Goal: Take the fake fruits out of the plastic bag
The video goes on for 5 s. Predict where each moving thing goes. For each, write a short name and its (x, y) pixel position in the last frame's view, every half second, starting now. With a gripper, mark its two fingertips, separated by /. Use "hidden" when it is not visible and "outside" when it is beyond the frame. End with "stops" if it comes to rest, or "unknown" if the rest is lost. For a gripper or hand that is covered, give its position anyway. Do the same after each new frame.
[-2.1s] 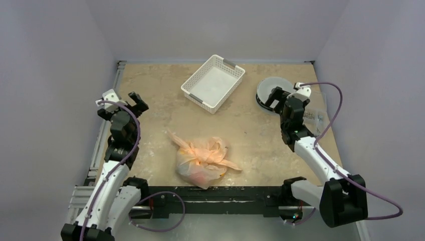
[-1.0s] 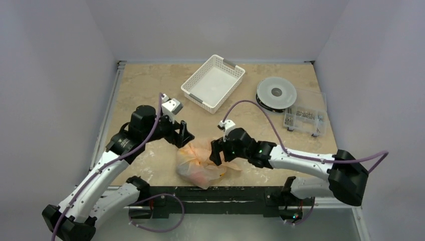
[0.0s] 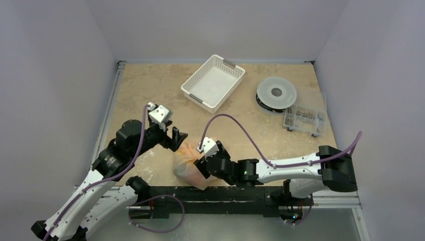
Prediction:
orange plastic bag: (197, 164) (198, 161) (207, 152) (210, 153) (210, 154) (207, 145) (209, 143) (207, 143) (203, 141) (204, 140) (211, 135)
robot's left gripper: (173, 122)/(187, 133) (176, 116)/(191, 128) (192, 134)/(201, 146) (193, 141)/(201, 151) (199, 148)/(201, 150) (198, 142)/(198, 143) (197, 142)/(197, 142) (197, 141)/(198, 141) (197, 142)/(198, 142) (198, 142)/(199, 142) (194, 135)/(194, 136)
robot's right gripper: (200, 164)/(213, 152) (206, 160)/(209, 158) (211, 144)/(212, 144) (212, 145)/(213, 145) (214, 147)/(214, 147) (213, 140)/(215, 139) (210, 140)/(220, 136) (203, 135)/(213, 134) (198, 139)/(208, 138) (207, 133)/(208, 132) (232, 122)/(233, 122)

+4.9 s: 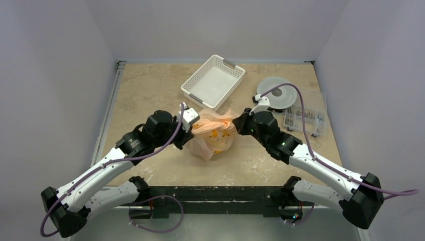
orange plastic bag: (212, 134) (209, 148) (204, 151) (207, 147) (206, 149) (205, 149) (204, 147) (200, 143) (199, 148) (195, 144) (191, 136)
robot's left gripper: (193, 135)/(194, 135) (191, 131)/(201, 144) (200, 141)/(202, 144) (195, 134)/(195, 134) (195, 135)/(195, 136) (194, 135)/(195, 135) (192, 133)/(193, 133) (183, 127)/(184, 127) (185, 126)/(195, 136) (175, 123)/(175, 123) (171, 122)/(171, 122)
robot's right gripper: (233, 120)/(234, 120) (219, 134)/(220, 133) (210, 135)/(211, 134) (228, 125)/(229, 125) (213, 137)/(222, 131) (206, 141)/(216, 131) (210, 132)/(211, 131) (223, 120)/(224, 120) (219, 127)/(220, 126) (228, 121)/(228, 122) (207, 100)/(208, 100)

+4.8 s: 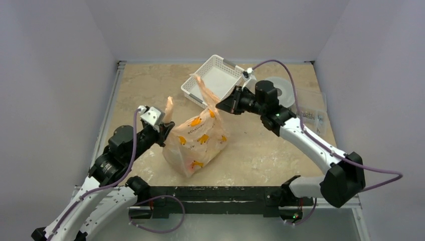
orange plastic bag: (195, 138) (184, 133) (182, 135) (182, 136) (183, 135) (182, 136) (181, 136) (178, 135) (180, 130) stops
robot's left gripper: (174, 122)/(174, 122) (178, 125)/(179, 125) (185, 129)/(186, 130) (188, 133)/(195, 144) (187, 158)/(191, 164) (148, 141)/(162, 149) (160, 125)/(180, 128) (161, 120)/(162, 120) (137, 129)/(138, 129) (149, 133)/(149, 133) (152, 133)/(153, 133)
robot's right gripper: (217, 106)/(217, 106) (204, 99)/(212, 99) (193, 125)/(206, 126) (191, 135)/(192, 135) (193, 126)/(194, 126) (194, 123)/(195, 123) (194, 123)/(195, 123) (199, 122)/(199, 122) (218, 104)/(219, 104) (196, 114)/(212, 103) (167, 115)/(186, 104)

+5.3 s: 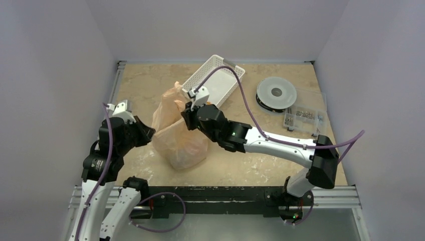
orange plastic bag: (180, 130) (175, 115) (169, 116) (170, 124) (171, 126) (171, 127) (173, 129) (176, 133) (184, 138) (183, 139) (180, 141)
yellow fake banana: hidden hidden (171, 119) (171, 121) (171, 121) hidden hidden (179, 129) hidden hidden hidden
robot's left gripper: (154, 129)/(154, 129) (147, 105)/(147, 104) (154, 124)/(155, 124) (152, 135)/(153, 134) (151, 132)/(152, 132) (149, 131)/(150, 131) (147, 131)/(147, 131) (146, 132)/(146, 132) (149, 140)/(164, 134) (164, 151)/(171, 145) (165, 150)/(165, 150)
robot's right gripper: (182, 113)/(183, 112) (181, 94)/(182, 93) (191, 151)/(192, 151) (192, 158)/(194, 157) (180, 147)/(195, 133) (166, 133)/(172, 129) (164, 125)/(170, 122) (183, 143)/(189, 139) (182, 152)/(189, 149) (181, 137)/(188, 134) (187, 149)/(194, 144)

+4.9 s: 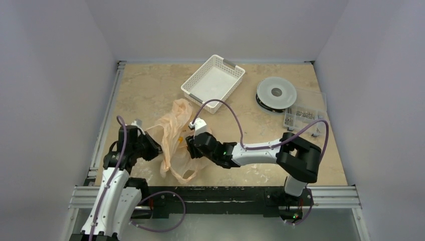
orange plastic bag: (180, 141) (180, 143) (179, 145) (179, 145) (179, 145) (182, 141) (177, 140) (175, 142) (174, 145) stops
robot's left gripper: (165, 149)/(165, 149) (156, 150)/(166, 143) (159, 154)/(172, 149) (162, 156)/(172, 150) (172, 138)/(172, 137) (166, 107)/(166, 106) (171, 94)/(172, 92) (146, 119)/(162, 106) (141, 151)/(157, 141) (153, 161)/(166, 147) (158, 163)/(164, 157)
robot's right gripper: (188, 148)/(195, 144) (178, 147)/(191, 137) (182, 158)/(193, 146) (179, 160)/(186, 151) (180, 159)/(182, 156) (174, 162)/(174, 162) (174, 171)/(175, 170) (176, 160)/(179, 156) (171, 156)/(175, 152) (170, 150)/(172, 148) (170, 148)/(172, 147)

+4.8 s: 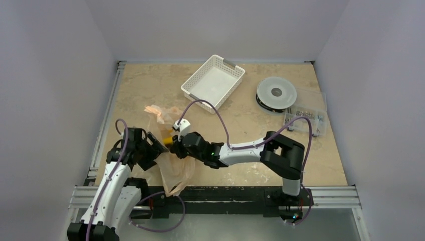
dark round fake fruit: (172, 148) (165, 152) hidden hidden hidden hidden hidden hidden hidden hidden (214, 99)
robot's left gripper: (156, 162)/(167, 151) (160, 162)/(160, 161) (159, 161)/(160, 160) (144, 155)/(153, 144) (142, 143)/(156, 137) (142, 135)/(158, 133) (144, 135)/(159, 134) (144, 136)/(160, 135) (148, 139)/(160, 137) (155, 139)/(158, 138) (157, 138)/(157, 138)
robot's right gripper: (171, 147)/(173, 146) (165, 150)/(171, 145) (162, 152)/(174, 141) (164, 149)/(171, 142) (168, 148)/(176, 140) (192, 135)/(202, 128) (200, 85)/(210, 83) (206, 94)/(216, 92) (204, 96)/(219, 91) (200, 108)/(215, 101) (174, 156)/(177, 153)

